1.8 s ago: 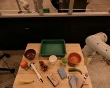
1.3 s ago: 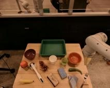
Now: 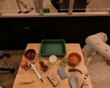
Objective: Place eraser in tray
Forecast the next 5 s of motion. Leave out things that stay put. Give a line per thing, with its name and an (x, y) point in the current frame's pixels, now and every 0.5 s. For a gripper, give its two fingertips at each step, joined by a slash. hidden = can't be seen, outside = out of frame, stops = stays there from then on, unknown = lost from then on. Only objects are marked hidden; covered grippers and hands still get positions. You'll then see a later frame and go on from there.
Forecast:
robot's right gripper: (85, 64)/(82, 52) (83, 65)/(80, 53) (76, 67)/(75, 54) (75, 67)/(75, 55) (74, 67)/(74, 56) (67, 71)/(69, 59) (65, 72)/(67, 60) (64, 72)/(67, 61) (60, 77)/(64, 66) (58, 79)/(62, 68) (58, 80)/(62, 68)

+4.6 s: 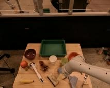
wooden eraser with black felt: (53, 80) (53, 80) (53, 80) (53, 80) (53, 80) (53, 80) (53, 80) (53, 80) (53, 79) (53, 77) (52, 75)
robot's right gripper: (58, 79)/(62, 68) (58, 80)/(62, 69) (56, 83)/(62, 72) (53, 86)/(59, 74) (51, 86)/(58, 75) (50, 86)/(57, 75) (50, 86)/(56, 76) (52, 83)/(54, 80) (52, 82)/(54, 78) (53, 78)/(54, 75) (54, 76)/(54, 73)

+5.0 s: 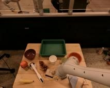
wooden eraser with black felt: (52, 75) (52, 75) (52, 73) (52, 68) (51, 63) (51, 59) (51, 59) (51, 55) (53, 50) (54, 48) (54, 47)
robot's right gripper: (54, 76)/(54, 73) (54, 76)/(54, 73) (54, 74)/(54, 71) (55, 69)/(55, 66) (53, 63)/(53, 60) (53, 60)/(52, 57) (53, 60)/(53, 57) (53, 57)/(53, 53) (55, 52)/(54, 49) (56, 50)/(56, 47) (56, 48)/(56, 46)

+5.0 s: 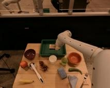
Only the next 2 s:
robot's right gripper: (56, 48)/(56, 46) (56, 49)/(56, 46) (56, 49)/(56, 47) (56, 51)/(55, 45) (56, 53)/(56, 44)

